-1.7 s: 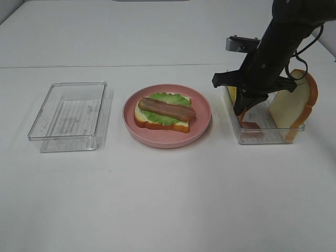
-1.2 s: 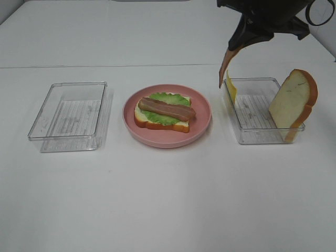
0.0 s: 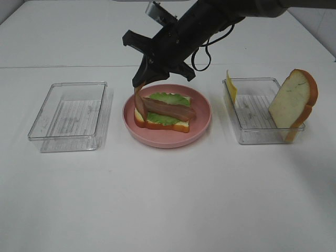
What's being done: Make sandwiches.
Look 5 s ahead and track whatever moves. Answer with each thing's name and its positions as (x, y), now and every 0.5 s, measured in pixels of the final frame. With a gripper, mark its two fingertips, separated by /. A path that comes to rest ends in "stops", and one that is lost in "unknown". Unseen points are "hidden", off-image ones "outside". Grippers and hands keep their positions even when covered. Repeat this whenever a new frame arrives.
bacon strip: (140, 102) (145, 105) (160, 103) (162, 105) (165, 106) stops
black robot gripper: (133, 86)/(136, 87) (150, 95)/(153, 95) (172, 98)/(174, 97) (175, 97)/(178, 96) (168, 88)/(190, 85) (167, 71)/(207, 66) (194, 50)/(236, 47) (212, 70)/(251, 72) (208, 85)/(242, 89) (217, 91)/(236, 92) (223, 91)/(235, 91)

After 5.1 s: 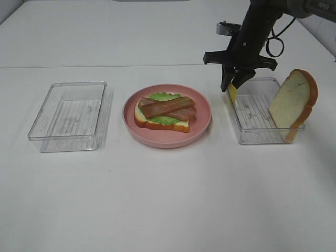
yellow cheese slice: (232, 90) (233, 90) (206, 71) (178, 51) (157, 44) (156, 72) (152, 88) (157, 100) (162, 109) (164, 111) (164, 112)
black robot gripper: (224, 91)/(234, 90) (227, 91)/(230, 91) (202, 67)/(205, 68) (175, 40)/(178, 44) (156, 30)/(159, 35) (156, 60)/(158, 65) (152, 76)/(154, 80) (157, 87)/(159, 91) (157, 93)/(170, 100) (164, 79)/(189, 91) (202, 59)/(239, 65)

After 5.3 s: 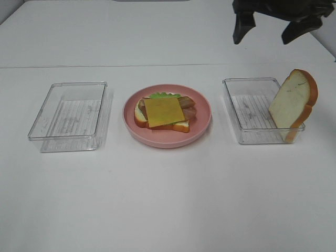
white bread slice: (293, 104) (293, 104) (293, 104) (293, 105) (292, 97) (292, 68) (270, 54) (215, 66) (160, 77) (156, 86) (157, 96)
black robot gripper: (236, 44)/(284, 44) (287, 51)/(332, 60) (279, 88)/(326, 93) (281, 101)/(317, 104) (292, 95)/(304, 93) (292, 65)/(304, 64) (271, 51)/(283, 52) (217, 62)/(229, 66) (164, 72)/(175, 80) (158, 80)/(170, 88) (160, 91)/(170, 98)

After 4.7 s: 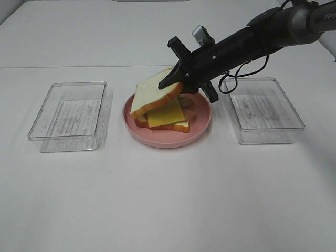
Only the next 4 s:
white bread slice: (156, 92) (158, 98) (163, 101) (164, 102) stops
black robot gripper: (159, 87)/(169, 95) (161, 94)/(172, 101) (164, 91)/(188, 104) (196, 76)/(231, 83) (238, 66)/(283, 68) (291, 75)/(329, 76) (322, 100)/(335, 102) outside outside

